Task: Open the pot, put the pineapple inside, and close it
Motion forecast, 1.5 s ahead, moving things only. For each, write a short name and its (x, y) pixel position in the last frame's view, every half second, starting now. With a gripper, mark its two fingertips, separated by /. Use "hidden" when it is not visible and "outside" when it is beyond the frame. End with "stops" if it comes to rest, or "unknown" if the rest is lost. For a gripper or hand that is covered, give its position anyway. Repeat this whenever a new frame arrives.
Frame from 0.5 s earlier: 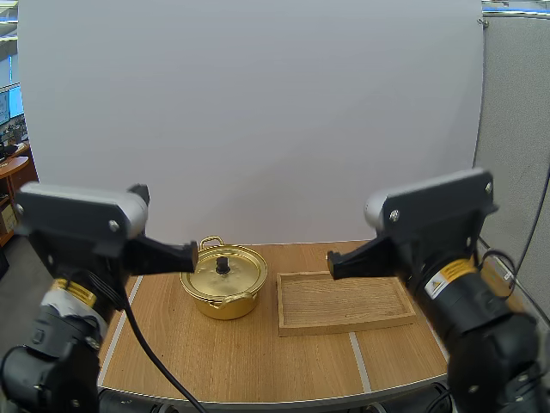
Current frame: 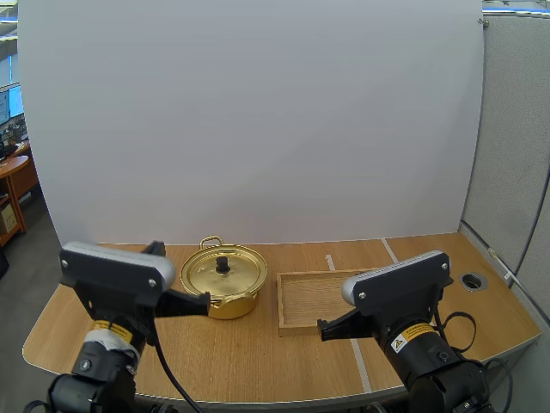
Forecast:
robot's left gripper: (162, 244)/(162, 244) (173, 286)/(173, 286) (176, 301)/(176, 301) (176, 301)/(176, 301)
robot's right gripper: (361, 281)/(361, 281) (361, 310)/(361, 310) (366, 310)/(366, 310) (367, 310)/(367, 310)

